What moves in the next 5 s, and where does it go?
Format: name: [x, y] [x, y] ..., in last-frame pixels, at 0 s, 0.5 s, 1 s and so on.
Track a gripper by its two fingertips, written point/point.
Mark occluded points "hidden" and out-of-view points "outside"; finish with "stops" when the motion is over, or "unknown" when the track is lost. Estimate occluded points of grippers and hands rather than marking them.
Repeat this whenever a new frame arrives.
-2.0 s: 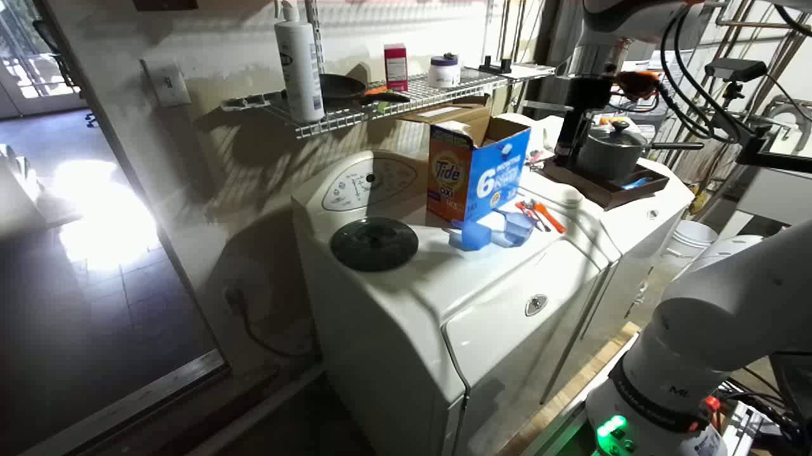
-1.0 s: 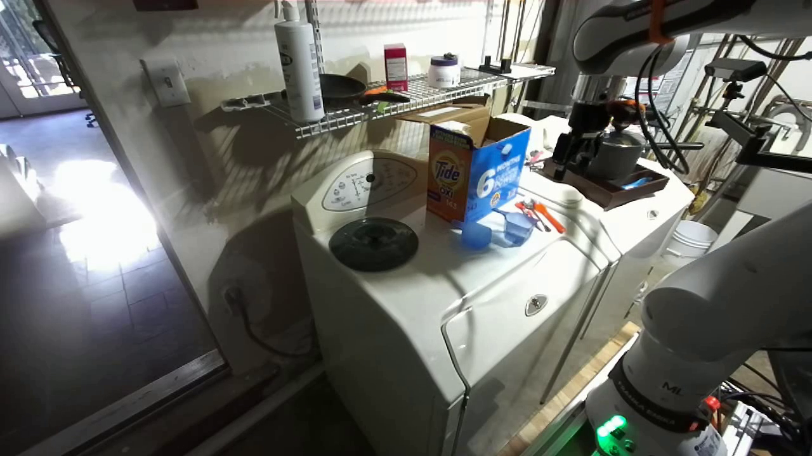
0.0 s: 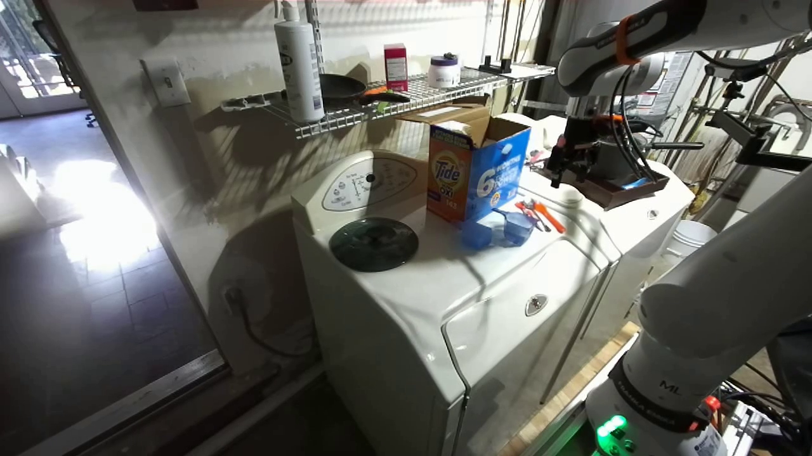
gripper: [579, 182]/[556, 187] [569, 189]/[545, 194] [554, 198]/[529, 200] [548, 205]/[524, 206] [541, 210]/[520, 211] [534, 216]/[523, 217] [538, 216]/[522, 217] [537, 217]/[524, 217] [542, 211]/[520, 212] [536, 206]/[515, 207] [533, 211]/[512, 212]

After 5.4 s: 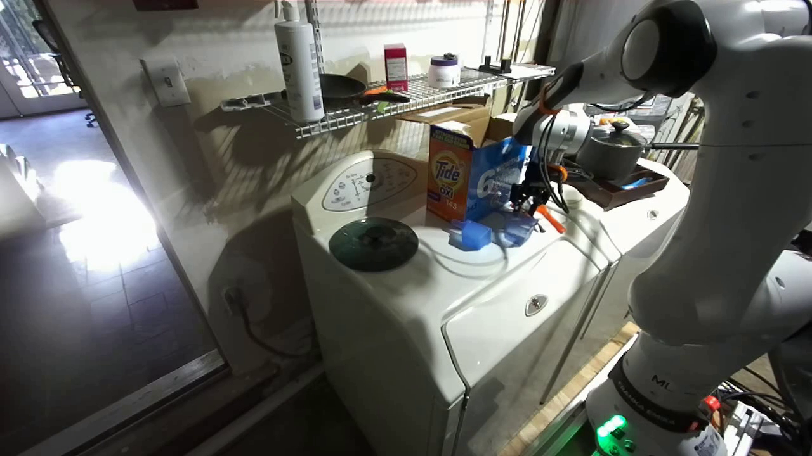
red measuring spoon: [523, 210] [520, 207] [524, 200] [531, 190] [548, 171] [579, 142] [592, 120] [578, 109] [563, 102] [544, 107] [525, 111]
gripper: [530, 215]/[515, 216] [525, 216]/[522, 216] [528, 214]/[524, 214] [537, 195]/[533, 195] [562, 176]/[558, 177] [603, 139]/[598, 141] [612, 110]/[609, 113] [585, 93]/[583, 97] [582, 92]/[581, 96] [545, 96]/[544, 100] [523, 108]/[524, 111]

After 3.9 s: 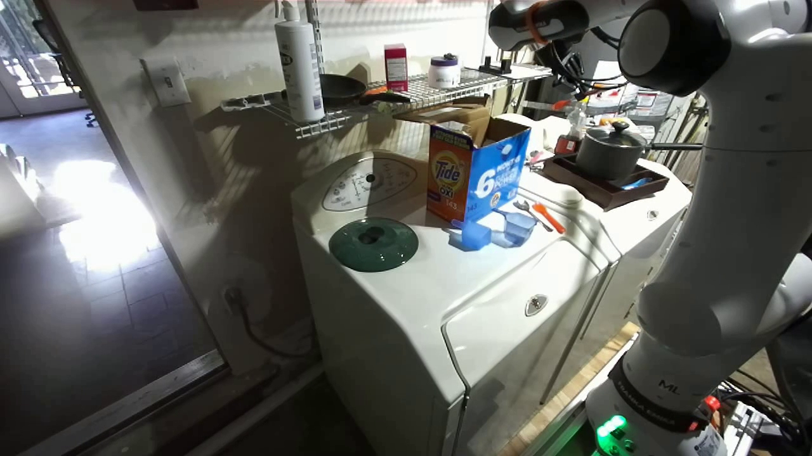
red measuring spoon: [568, 101] [549, 106] [530, 110] [512, 115] [500, 125] [490, 134] hidden hidden hidden hidden hidden
gripper: [585, 93]/[583, 96] [555, 93]/[554, 97] [528, 106]/[528, 109] [510, 112]/[512, 115] [495, 123]/[498, 125] [494, 130]/[497, 131] [491, 142]/[494, 143] [490, 144]/[493, 145] [487, 148]/[491, 149] stops

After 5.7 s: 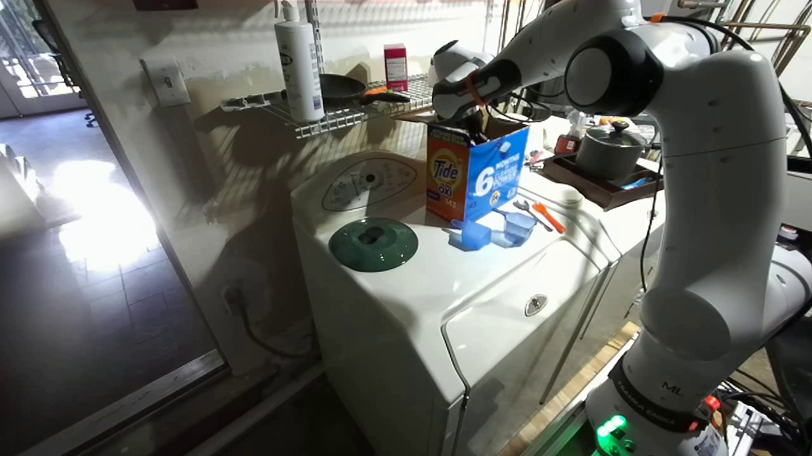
gripper: [480, 159]/[483, 160] [478, 163]/[481, 164] [475, 165]/[478, 167] [473, 168]/[476, 169] [470, 170]/[473, 172] [467, 173]/[470, 174] stops

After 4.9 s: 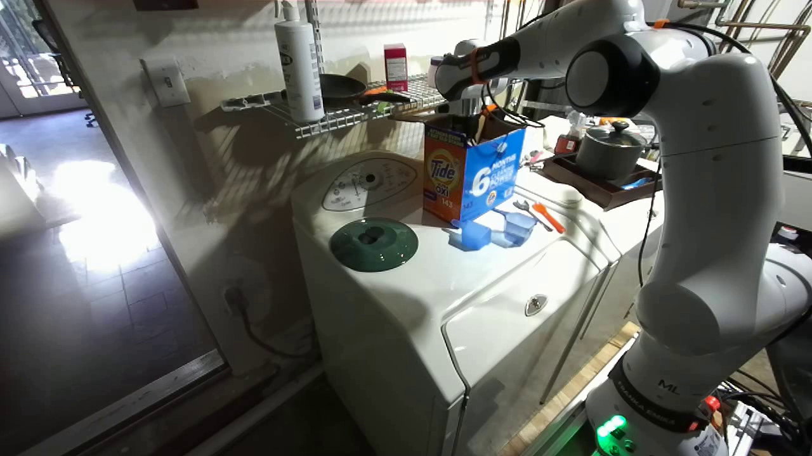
red measuring spoon: hidden hidden hidden hidden hidden [475, 138] [479, 134] [487, 130] [499, 126] [511, 130] [512, 147]
gripper: [461, 174]/[464, 175] [462, 173]/[465, 174] [464, 171]/[468, 173] [468, 166]/[471, 167] [469, 153]/[472, 154] [476, 136]/[479, 139] [488, 129]/[491, 131] [493, 129]/[497, 132] [508, 121]/[512, 123] [522, 127]/[526, 128] [524, 144]/[528, 144]

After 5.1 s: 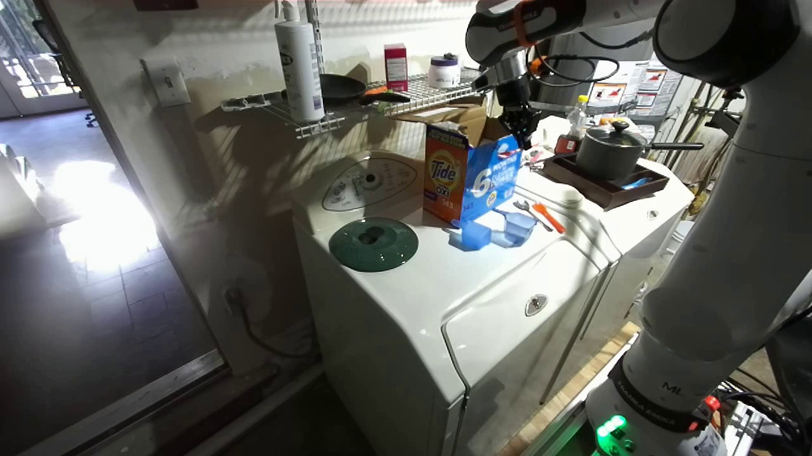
red measuring spoon: [511, 152] [509, 164] [506, 171] [510, 177] [526, 182] [534, 187] [536, 187] [537, 187] [540, 187] stops
gripper: [524, 148]/[528, 148] [519, 157]/[523, 158] [513, 158]/[517, 159] [519, 167]/[523, 168] [538, 171]/[542, 173] [546, 176]/[550, 178] [545, 176]/[549, 178] [544, 175]/[548, 178] [550, 173]/[554, 175] stops

